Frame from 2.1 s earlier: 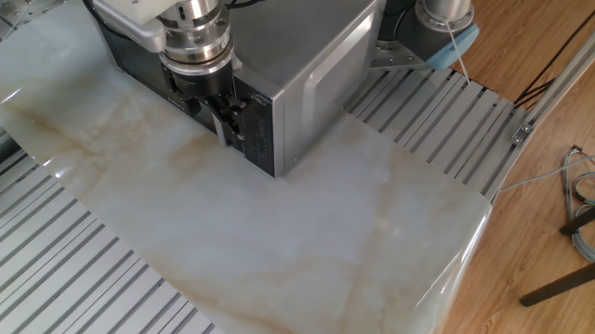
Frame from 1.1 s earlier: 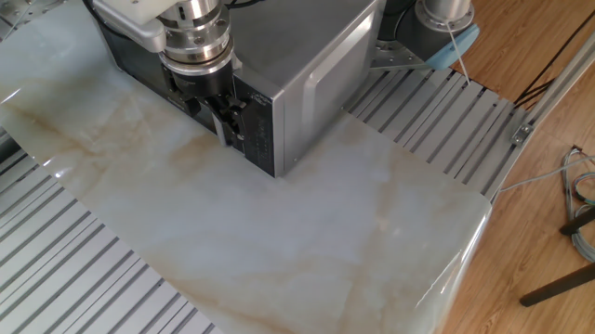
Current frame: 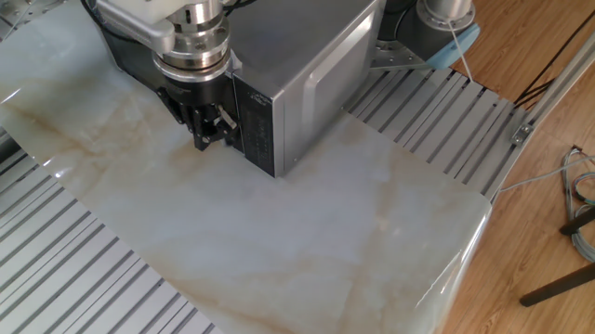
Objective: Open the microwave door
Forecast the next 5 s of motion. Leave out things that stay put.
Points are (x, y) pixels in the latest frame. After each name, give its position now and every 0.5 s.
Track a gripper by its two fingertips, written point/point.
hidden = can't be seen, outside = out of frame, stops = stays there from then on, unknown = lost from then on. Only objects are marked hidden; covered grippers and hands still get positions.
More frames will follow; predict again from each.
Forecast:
gripper: (203, 144)/(203, 144) (203, 141)/(202, 141) (203, 143)/(202, 142) (214, 142)/(199, 133) (217, 140)/(205, 133) (223, 128)/(205, 117) (226, 127)/(210, 117) (209, 100)/(192, 91) (204, 98)/(187, 88) (208, 108)/(191, 98) (206, 107)/(189, 97)

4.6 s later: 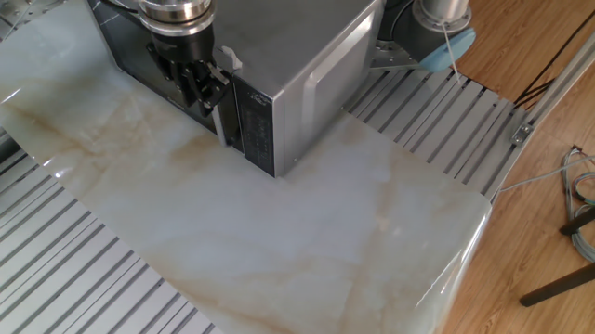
gripper: (208, 110)/(191, 100) (208, 108)/(191, 97) (213, 109)/(196, 98) (215, 111)/(199, 101) (215, 112)/(199, 102) (215, 111)/(200, 102) (216, 112)/(202, 103) stops

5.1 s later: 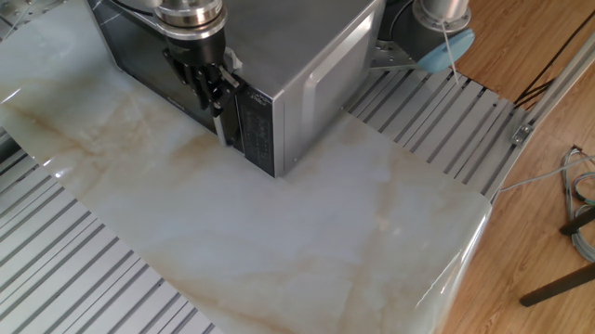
gripper: (218, 112)/(206, 104) (217, 111)/(206, 105) (214, 110)/(204, 104) (210, 111)/(209, 111) (209, 112)/(208, 112) (206, 117)/(206, 116) (202, 119)/(202, 118) (200, 125)/(199, 125) (199, 124)/(197, 123) (204, 124)/(176, 108) (206, 120)/(186, 109)

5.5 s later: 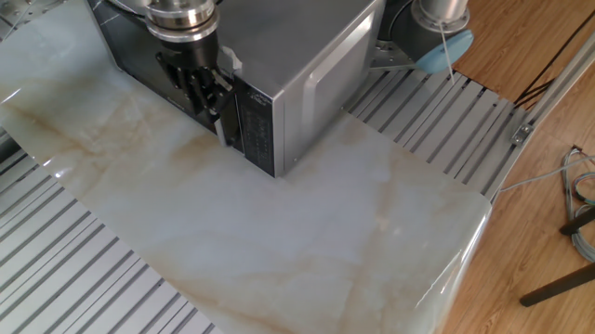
gripper: (214, 119)/(199, 109) (215, 117)/(203, 110) (213, 115)/(203, 109) (208, 113)/(207, 113) (215, 118)/(194, 105) (215, 119)/(187, 102) (212, 118)/(185, 102) (214, 117)/(192, 101) (218, 120)/(200, 106) stops

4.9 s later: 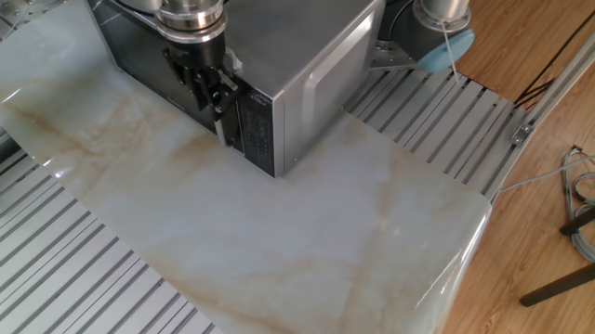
gripper: (218, 116)/(203, 105) (214, 114)/(207, 110) (210, 114)/(209, 114) (201, 119)/(200, 119) (206, 144)/(206, 143) (214, 147)/(183, 128) (203, 128)/(175, 111) (209, 118)/(190, 106) (212, 118)/(201, 110) (208, 116)/(207, 115) (199, 117)/(199, 117)

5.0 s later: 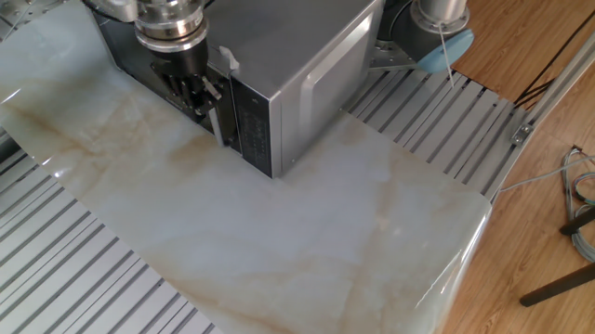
gripper: (199, 117)/(199, 117) (211, 125)/(183, 106) (213, 125)/(181, 104) (217, 118)/(188, 100) (220, 118)/(199, 105) (220, 119)/(202, 106) (220, 119)/(205, 109) (220, 119)/(206, 109) (219, 117)/(206, 108) (219, 115)/(206, 106) (216, 111)/(213, 109)

